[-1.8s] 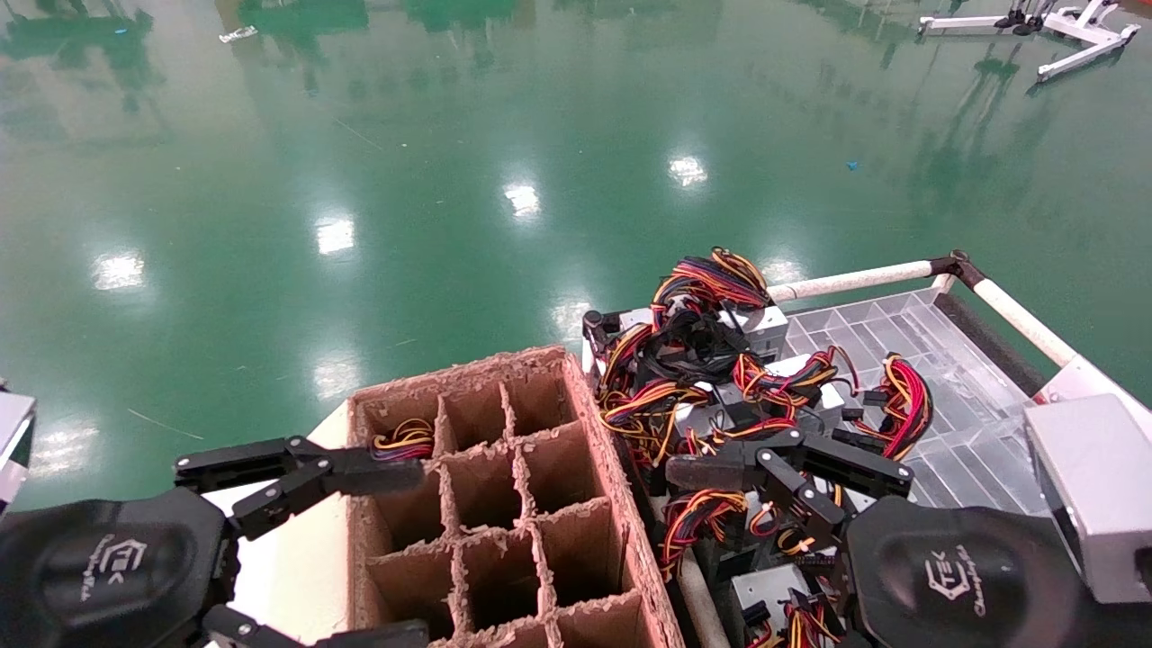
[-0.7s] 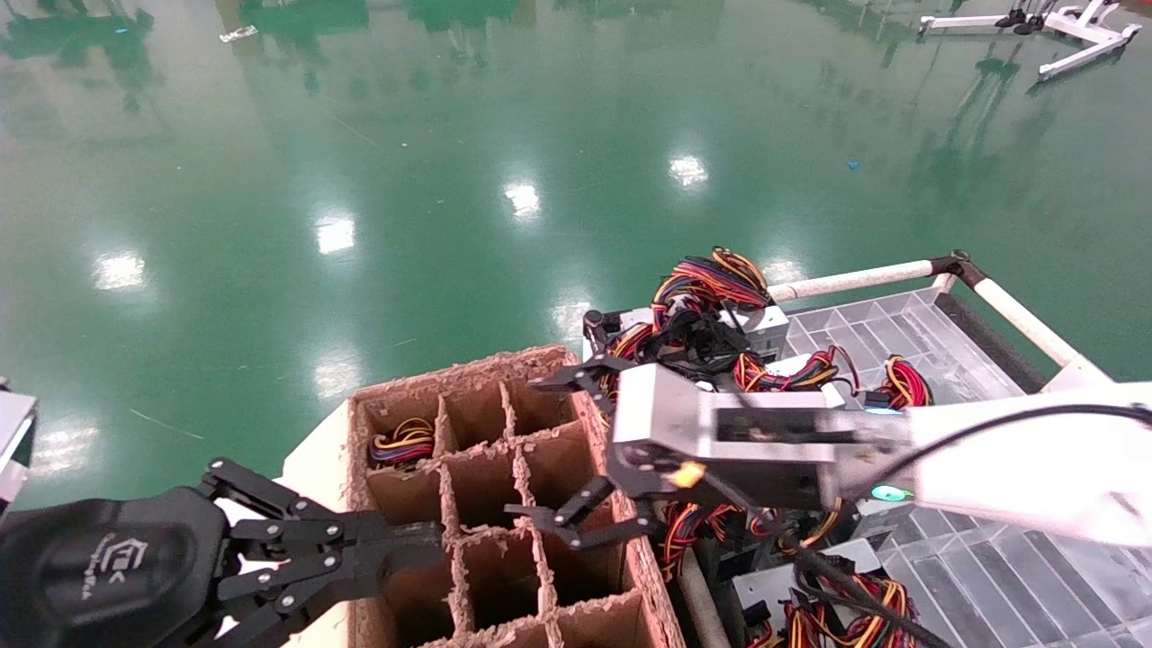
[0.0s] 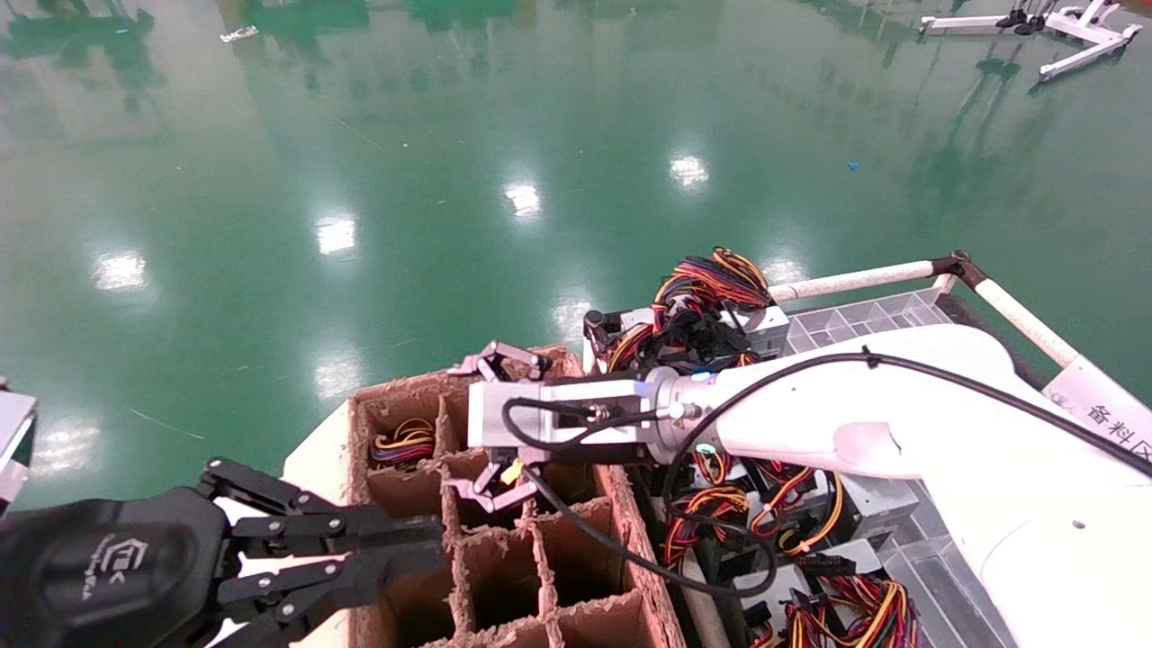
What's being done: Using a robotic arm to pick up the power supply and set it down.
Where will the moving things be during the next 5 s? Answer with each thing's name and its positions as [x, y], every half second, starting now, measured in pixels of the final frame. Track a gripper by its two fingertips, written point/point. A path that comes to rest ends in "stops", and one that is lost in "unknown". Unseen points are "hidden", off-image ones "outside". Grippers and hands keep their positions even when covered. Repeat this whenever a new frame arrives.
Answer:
gray power supply with colored cables: [416, 473] [416, 473] [416, 473] [416, 473] [416, 473] [416, 473] [416, 473] [416, 473] [412, 466] [396, 421] [395, 330]
robot's left gripper: [440, 546]/[440, 531] [437, 571]/[436, 509] [421, 621]/[421, 474] outside/[407, 458] stops
robot's right gripper: [449, 474]/[451, 392] [416, 486]/[414, 404] [404, 488]/[399, 409] [404, 481]/[400, 415] [405, 479]/[403, 443] [401, 478]/[400, 467] [398, 476]/[397, 462] [401, 478]/[401, 469] [382, 447]/[382, 443] [365, 367]/[366, 362] [361, 224]/[362, 220]

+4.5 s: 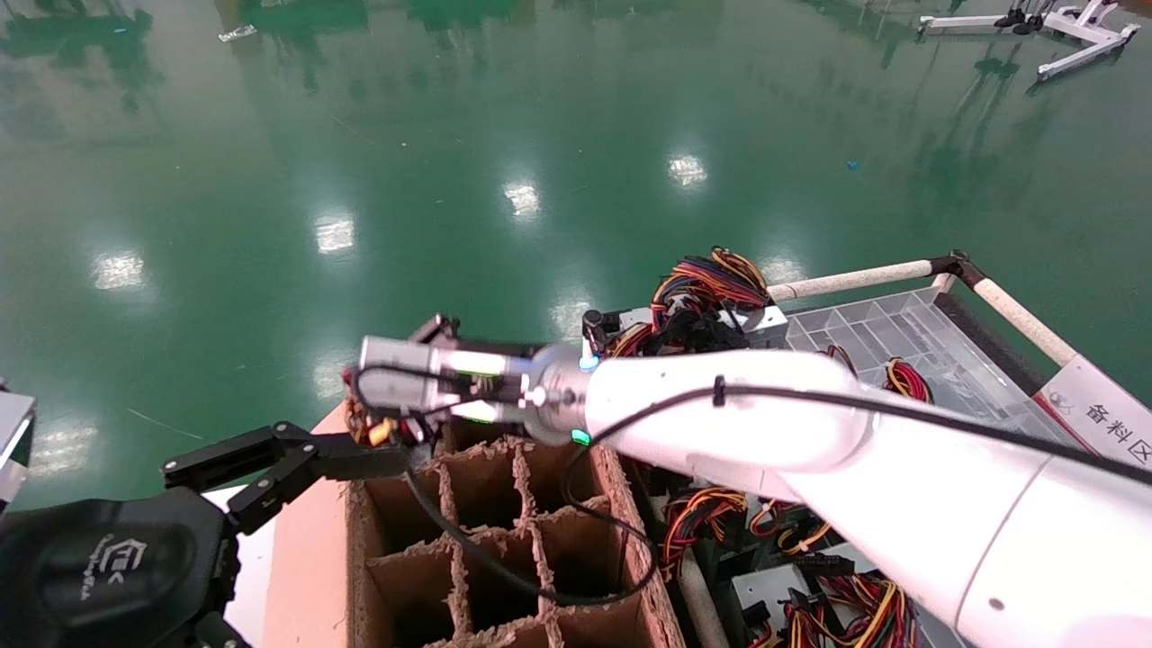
gray power supply with colored cables: [396, 421] [395, 330] [450, 202] [673, 157] [886, 228] [964, 317] [994, 403] [980, 468] [943, 491] [934, 517] [945, 531]
cardboard box with dividers: [490, 531] [475, 522] [469, 518] stops
robot's right gripper: [365, 367]/[366, 362] [361, 224]/[362, 220] [431, 46]/[433, 41] [706, 22]/[709, 17] [955, 89]/[960, 85] [1089, 187]/[1093, 183] [1095, 289]/[1098, 285] [1054, 377]/[1057, 373] [993, 417]/[994, 413] [1009, 448]/[1011, 444] [1037, 477]/[1039, 473]

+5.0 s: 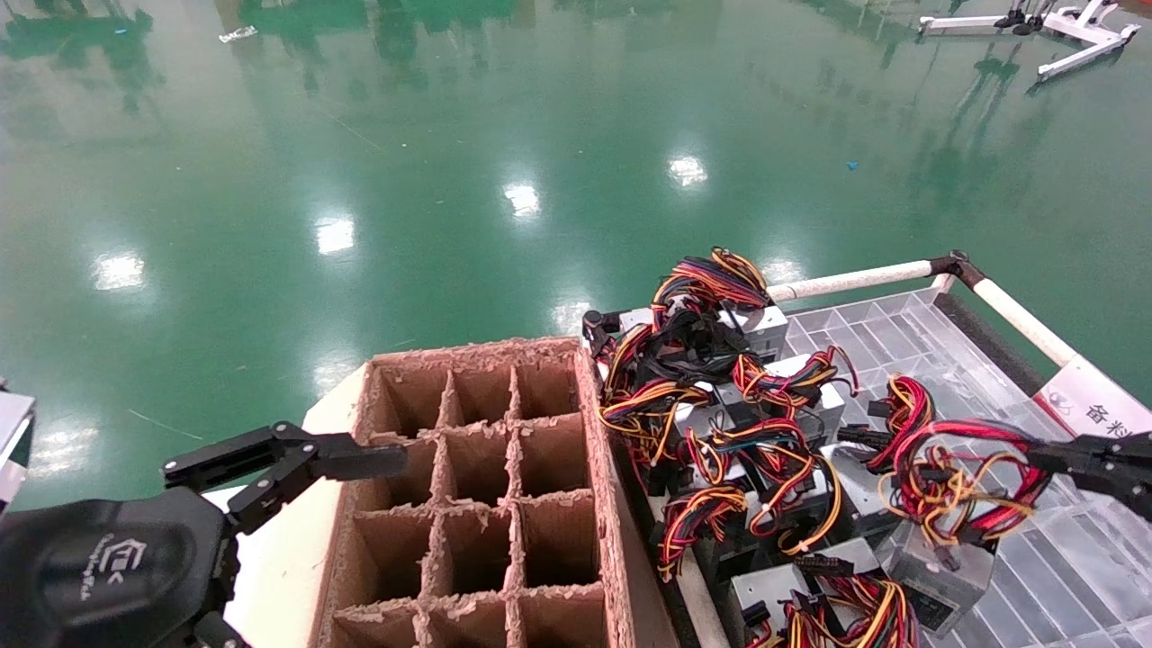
gray power supply with colored cables: [945, 531] [954, 554] [982, 570] [1017, 589] [996, 574] [975, 559] [955, 551] [944, 564] [934, 573] stops
robot's right gripper: [1037, 477]/[1039, 473] [1077, 507]/[1078, 503] [1106, 537]/[1107, 533] [1150, 578]/[1150, 575] [1117, 527]/[1120, 525] [1064, 490]/[1066, 488] [1040, 506]/[1043, 504] [1033, 523]/[1036, 520] [1034, 500]/[1048, 486] [946, 483]/[968, 442] [835, 528]/[847, 443]

